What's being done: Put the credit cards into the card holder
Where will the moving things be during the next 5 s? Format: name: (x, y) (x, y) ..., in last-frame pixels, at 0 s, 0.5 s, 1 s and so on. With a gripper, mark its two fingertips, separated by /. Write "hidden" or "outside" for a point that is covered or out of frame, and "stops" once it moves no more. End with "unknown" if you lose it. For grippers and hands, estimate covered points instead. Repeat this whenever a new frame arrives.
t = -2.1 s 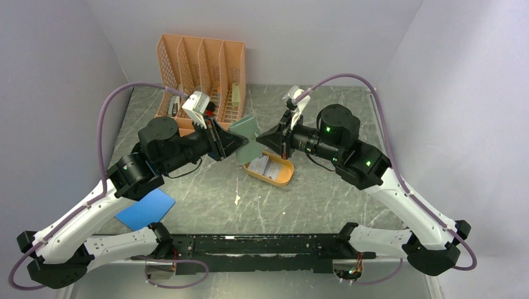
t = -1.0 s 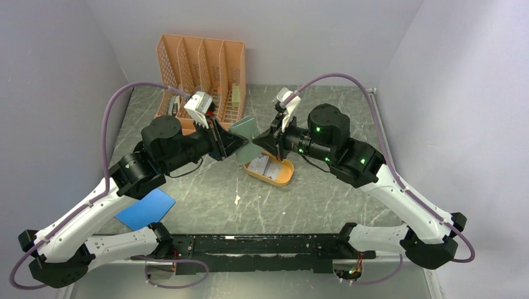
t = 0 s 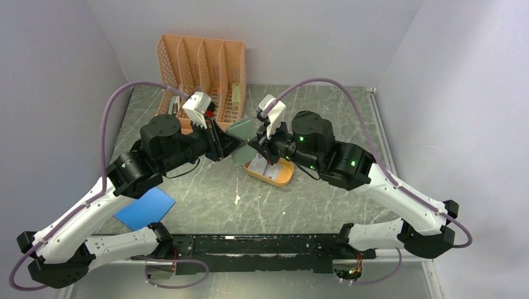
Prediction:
green card holder: (243, 141) (243, 141) (242, 141) (242, 143) (242, 145) (241, 135) (237, 130) (232, 130) stops
robot's left gripper: (242, 141)/(244, 141) (242, 140)/(243, 141) (242, 140)/(244, 140) (242, 143)/(243, 143) (241, 145)/(243, 146) (241, 135)/(242, 135) (237, 129)/(238, 130) (231, 129)/(232, 130) stops
robot's right gripper: (248, 142)/(248, 142) (246, 142)/(246, 142) (244, 142)/(245, 142) (242, 144)/(243, 144) (244, 149)/(245, 149) (240, 161)/(247, 152) (257, 146)/(272, 133) (259, 132)/(269, 122) (250, 133)/(255, 128) (251, 129)/(256, 125) (251, 128)/(254, 125)

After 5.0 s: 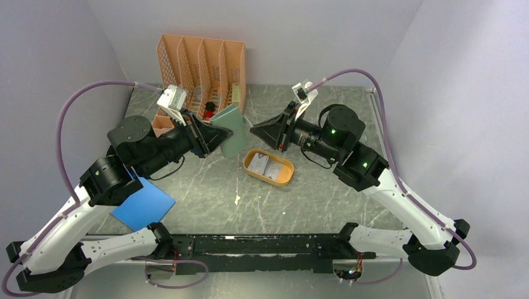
green card holder: (230, 131) (231, 131) (232, 129) (233, 129) (234, 129) (234, 129) (236, 128) (238, 128) (239, 126) stops
robot's left gripper: (230, 130)/(231, 131) (230, 130)/(231, 131) (230, 130)/(231, 130) (233, 128)/(234, 128) (234, 128)/(235, 129) (235, 129)/(236, 130) (236, 129)/(237, 130) (238, 128)/(240, 129) (240, 127)/(241, 128) stops
robot's right gripper: (251, 128)/(253, 126) (251, 127)/(252, 127) (249, 129)/(249, 129) (244, 132)/(244, 132) (244, 132)/(244, 131) (244, 130)/(244, 130) (244, 130)/(244, 130) (245, 129)/(245, 128) (246, 127)/(246, 127) stops

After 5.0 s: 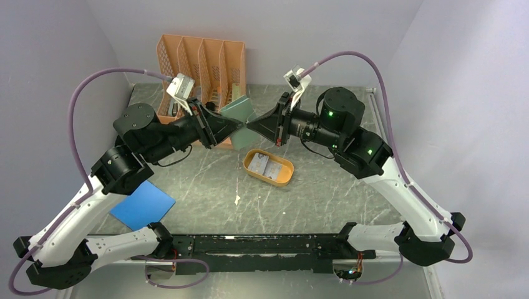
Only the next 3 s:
green card holder: (241, 123) (240, 124) (236, 138) (231, 180) (231, 210) stops
blue sheet: (142, 206) (142, 206) (144, 207) (141, 204) (129, 195) (129, 195) (141, 205)
robot's left gripper: (243, 124)/(244, 125) (243, 124)/(244, 125) (237, 133)/(238, 134) (232, 189)/(233, 189) (232, 209)/(233, 209) (217, 206)/(228, 207) (204, 177)/(225, 175)
robot's right gripper: (247, 123)/(247, 123) (245, 124)/(245, 124) (235, 142)/(247, 131) (259, 155)/(276, 139) (255, 155)/(274, 142) (260, 153)/(280, 141) (273, 142)/(297, 138)

